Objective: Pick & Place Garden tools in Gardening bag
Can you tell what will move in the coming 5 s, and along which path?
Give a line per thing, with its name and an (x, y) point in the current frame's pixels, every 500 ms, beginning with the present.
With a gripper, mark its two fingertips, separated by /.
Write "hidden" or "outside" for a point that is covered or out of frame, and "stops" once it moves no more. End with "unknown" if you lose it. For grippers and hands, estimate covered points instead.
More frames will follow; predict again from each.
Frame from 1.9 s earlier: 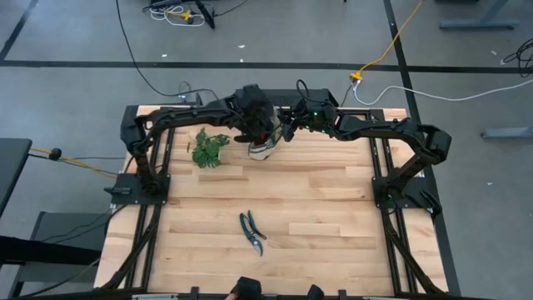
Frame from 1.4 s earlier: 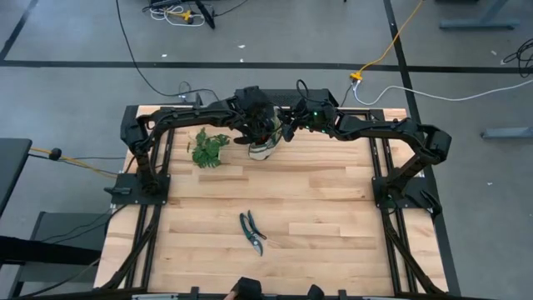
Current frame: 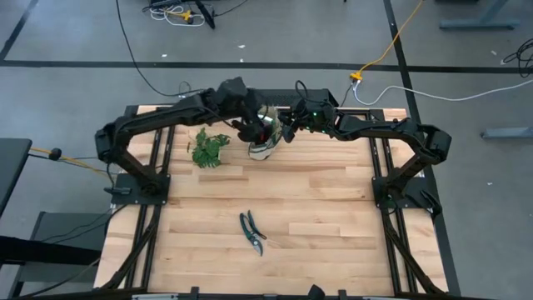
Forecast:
robot's left gripper: (260, 100)/(262, 106) (248, 139)/(249, 144) (248, 177)/(246, 183) (247, 207)/(244, 212) (245, 218)/(241, 222) (245, 221)/(241, 224) (246, 223)/(240, 228) stops

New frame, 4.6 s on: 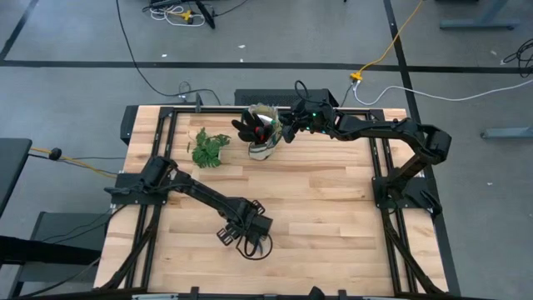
green pruning shears: (252, 232) (252, 232) (252, 232) (253, 230) (254, 223) (254, 206) (252, 179) (248, 151) (247, 126) (253, 103) (257, 98)
robot's left gripper: (249, 221)/(240, 229) (248, 223)/(242, 229) (246, 226)/(244, 228) (244, 227)/(242, 229) (244, 227)/(242, 229) (247, 208)/(245, 211) (245, 181)/(244, 184) (242, 156)/(241, 159) (243, 140)/(243, 144) (254, 106)/(255, 108) (262, 99)/(264, 101)

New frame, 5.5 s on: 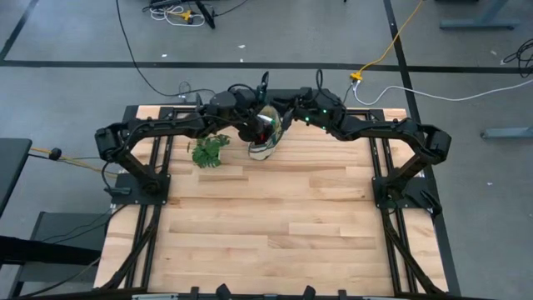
green pruning shears: (261, 97) (264, 98) (265, 99) (266, 99) (266, 99) (266, 100) (266, 100) (266, 101) (267, 102) (269, 99) (272, 100)
robot's right gripper: (271, 102)/(273, 99) (273, 92)/(276, 89) (274, 85)/(279, 82) (264, 82)/(269, 79) (265, 83)/(266, 82) (265, 84)/(265, 84) (265, 86)/(265, 86) (265, 87)/(265, 87) (266, 90)/(266, 90) (270, 85)/(270, 84) (271, 84)/(271, 84)

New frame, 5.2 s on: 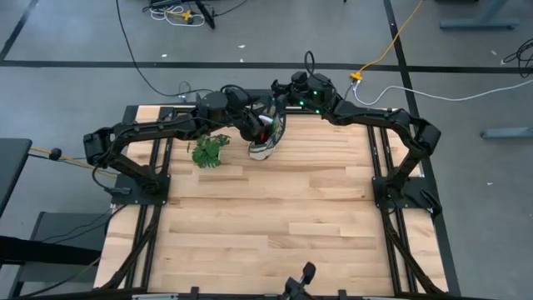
green pruning shears: (273, 101) (267, 107) (262, 114) (259, 121) (257, 125) (255, 129) (255, 132) (254, 134) stops
cream and green gardening bag: (266, 134) (266, 134) (265, 136) (262, 141) (260, 144) (259, 148) stops
black and red gardening gloves: (252, 128) (252, 128) (249, 130) (244, 136) (242, 140) (240, 145) stops
robot's left gripper: (260, 98)/(266, 106) (260, 98)/(266, 107) (260, 99)/(267, 107) (260, 99)/(266, 107) (260, 99)/(266, 107) (260, 99)/(266, 107) (260, 99)/(266, 107) (260, 99)/(266, 107) (257, 104)/(263, 114) (242, 129)/(244, 140) (217, 151)/(218, 162)
robot's right gripper: (272, 85)/(272, 85) (268, 92)/(268, 92) (263, 101)/(263, 101) (260, 107)/(260, 107) (255, 112)/(255, 112) (253, 118)/(253, 118) (251, 122)/(251, 121) (249, 128)/(251, 124) (253, 126)/(256, 120) (261, 132)/(263, 125) (264, 157)/(265, 148)

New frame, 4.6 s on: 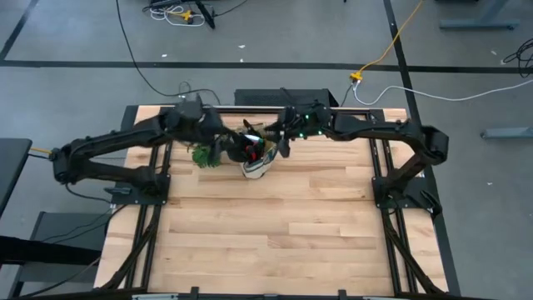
robot's left gripper: (238, 134)/(239, 144) (213, 155)/(213, 166) (210, 163)/(210, 175) (214, 172)/(214, 183) (214, 172)/(214, 183) (212, 170)/(211, 181) (210, 167)/(208, 178) (209, 165)/(208, 176) (208, 154)/(209, 165) (209, 160)/(209, 171) (209, 161)/(209, 172)
robot's right gripper: (262, 137)/(264, 129) (266, 163)/(267, 154) (291, 183)/(290, 174) (312, 191)/(311, 183) (312, 191)/(310, 184) (318, 187)/(316, 179) (356, 170)/(351, 161) (389, 161)/(383, 152) (366, 174)/(362, 164) (339, 194)/(336, 185) (339, 194)/(336, 185)

